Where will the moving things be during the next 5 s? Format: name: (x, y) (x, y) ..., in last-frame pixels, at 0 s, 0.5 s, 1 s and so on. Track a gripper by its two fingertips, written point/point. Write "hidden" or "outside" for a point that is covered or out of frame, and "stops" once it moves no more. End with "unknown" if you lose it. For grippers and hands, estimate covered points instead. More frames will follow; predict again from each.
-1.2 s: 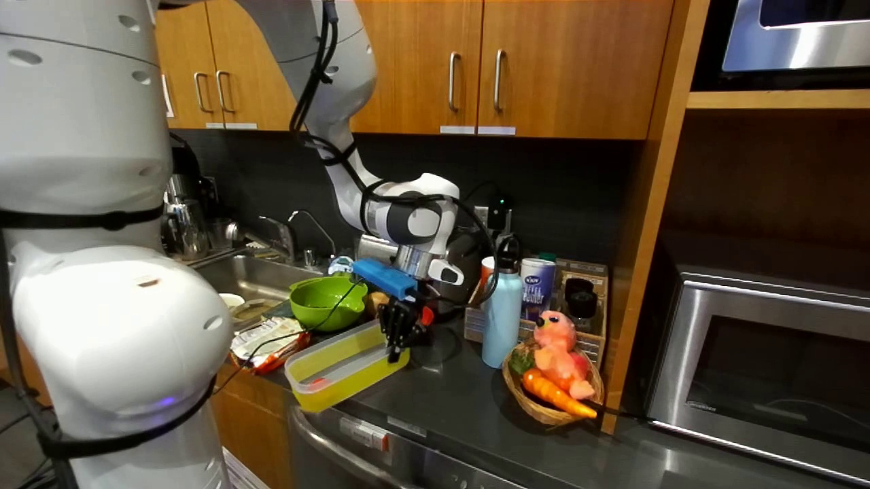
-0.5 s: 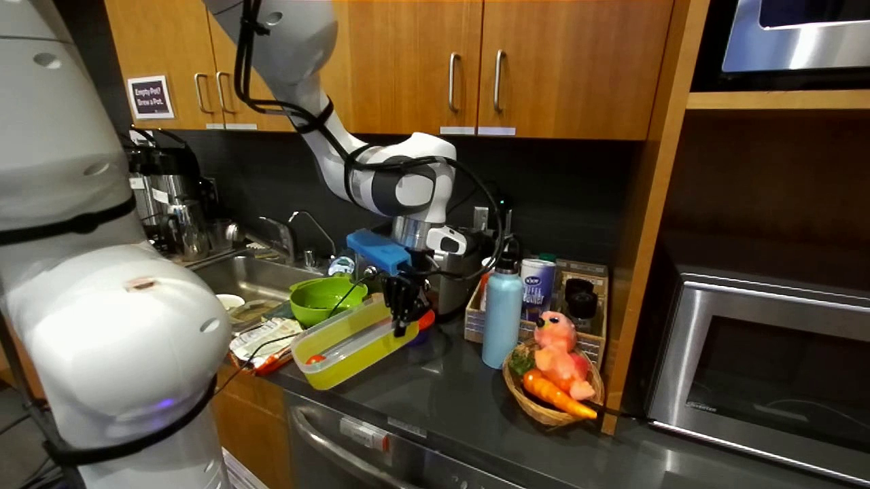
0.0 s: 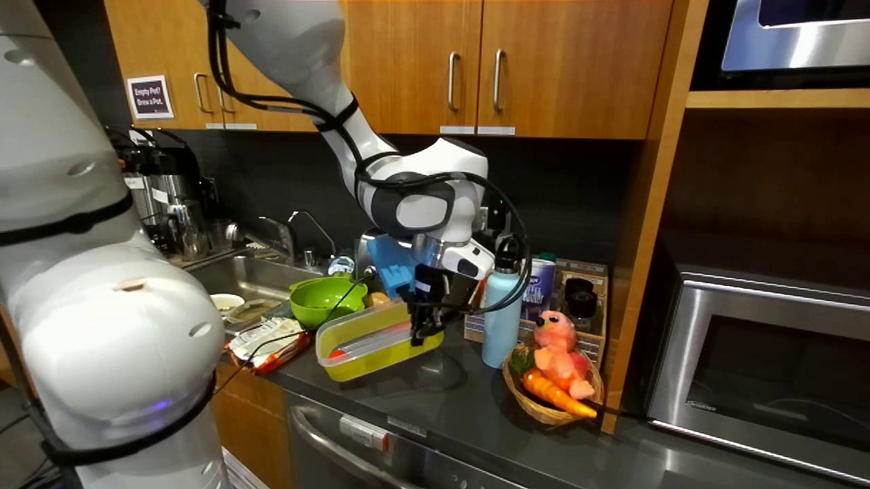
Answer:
yellow plastic container with clear lid: (379, 340) (393, 344) (406, 348) (402, 351) (391, 360) (399, 356) (406, 352) (410, 353) (411, 361) stops
gripper: (416, 344)/(415, 341) (423, 352)/(423, 348) (437, 364)/(437, 361) (430, 372)/(430, 368) (416, 386)/(417, 382) (420, 379)/(421, 375) (436, 365)/(437, 361) (430, 385)/(431, 381) (428, 401)/(431, 382) (430, 402)/(434, 368) (429, 404)/(433, 368)

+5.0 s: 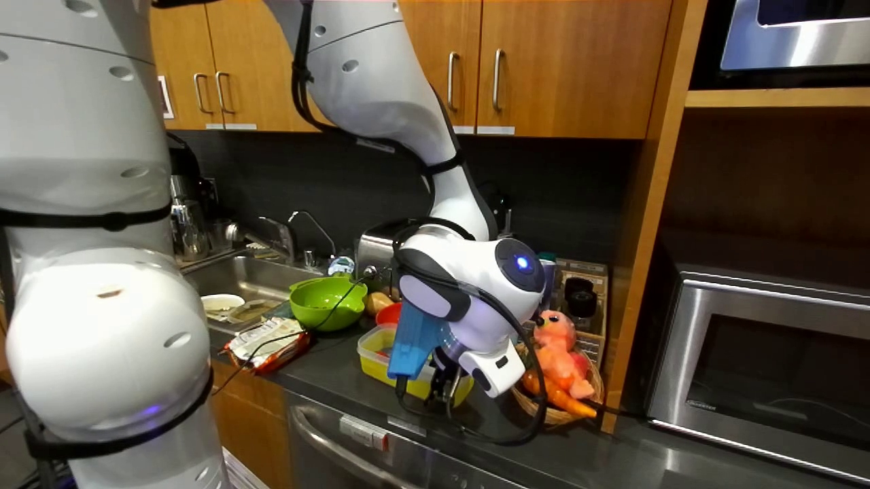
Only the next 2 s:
gripper: (429, 404)/(433, 368) (435, 402)/(436, 358) (423, 371)/(415, 337) (427, 360)/(417, 331) (421, 333)/(406, 306)

